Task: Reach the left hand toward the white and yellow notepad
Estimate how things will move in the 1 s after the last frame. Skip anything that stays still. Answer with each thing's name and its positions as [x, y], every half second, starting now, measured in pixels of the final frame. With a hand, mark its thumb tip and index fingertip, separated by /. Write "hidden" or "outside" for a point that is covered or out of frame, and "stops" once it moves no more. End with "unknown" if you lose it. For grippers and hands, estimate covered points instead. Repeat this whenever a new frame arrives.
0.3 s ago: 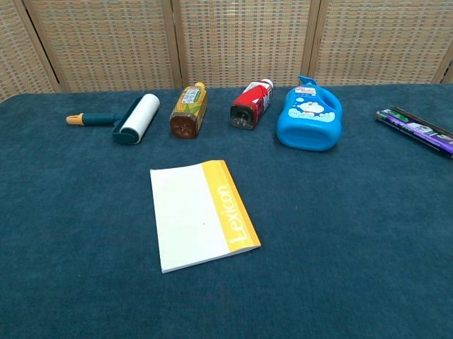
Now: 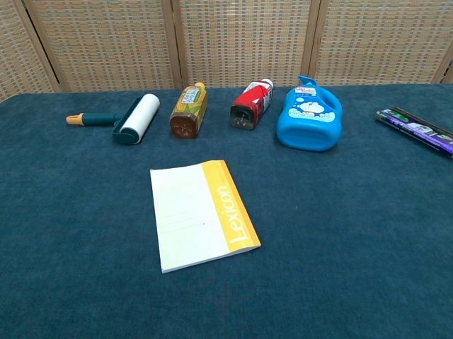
five-fingered robot hand: outside [6, 201]/[44, 95] [134, 200]/[175, 184]

